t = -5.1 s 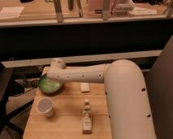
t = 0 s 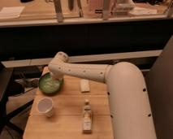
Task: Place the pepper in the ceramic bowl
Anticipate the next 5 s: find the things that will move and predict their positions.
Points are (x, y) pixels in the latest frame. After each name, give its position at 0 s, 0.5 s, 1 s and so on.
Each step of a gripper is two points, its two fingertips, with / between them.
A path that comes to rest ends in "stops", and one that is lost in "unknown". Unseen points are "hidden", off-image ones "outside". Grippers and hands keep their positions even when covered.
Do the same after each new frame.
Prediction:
small green pepper: (58, 78) (58, 78) (58, 78) (58, 78) (58, 77) (58, 77) (58, 77) (58, 77) (58, 81) (57, 85) (57, 85)
robot's right gripper: (60, 78)/(55, 78) (59, 78)/(56, 78) (60, 77)/(56, 77) (60, 77)/(56, 77) (60, 76)/(56, 76) (60, 76)/(57, 76) (60, 76)/(57, 76) (59, 76)/(58, 76) (57, 77)/(56, 77) (56, 81)/(55, 81) (60, 80)/(51, 80)

